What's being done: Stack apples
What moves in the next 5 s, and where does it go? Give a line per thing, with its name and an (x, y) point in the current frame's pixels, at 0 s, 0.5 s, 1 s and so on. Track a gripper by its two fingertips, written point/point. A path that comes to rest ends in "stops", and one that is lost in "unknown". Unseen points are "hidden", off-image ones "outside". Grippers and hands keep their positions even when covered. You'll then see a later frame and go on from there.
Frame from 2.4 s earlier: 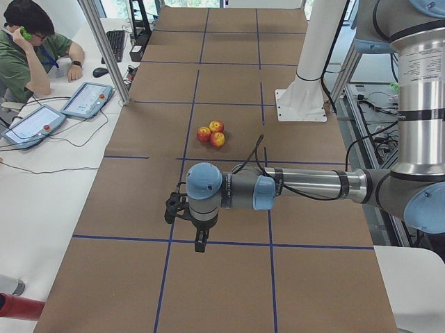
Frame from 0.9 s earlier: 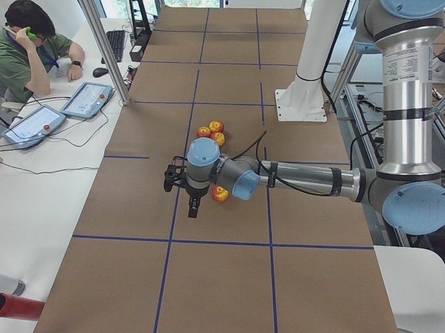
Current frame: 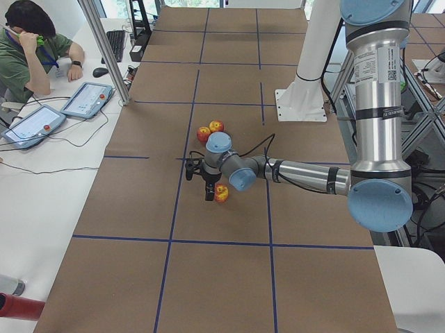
red-yellow apple: (220, 194) (220, 194) (220, 194) (220, 194) (220, 194) (215, 172) (209, 150) (204, 129) (206, 124) (210, 125) (211, 126)
robot's left gripper: (207, 199)/(208, 182) (211, 198)/(212, 181) (217, 200)/(218, 183) (221, 203)/(221, 187) (222, 203)/(223, 188) (220, 188)/(220, 175) (210, 151)/(208, 139) (206, 132)/(203, 122) (212, 132)/(208, 122) (215, 134)/(211, 124) (216, 132)/(212, 122)

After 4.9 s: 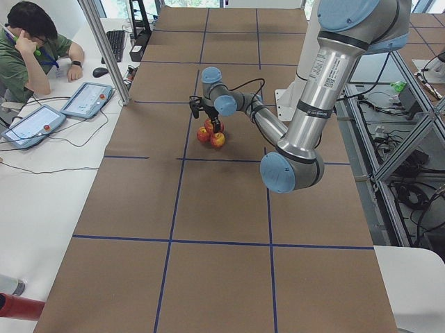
robot's left gripper: (216, 133)/(212, 123) (216, 132)/(212, 122) (216, 132)/(212, 122) (216, 133)/(211, 122) (210, 131)/(205, 118) (191, 133)/(188, 118) (180, 182)/(187, 164) (192, 236)/(202, 213) (204, 244)/(212, 219) (202, 243)/(210, 218) (198, 241)/(208, 216)

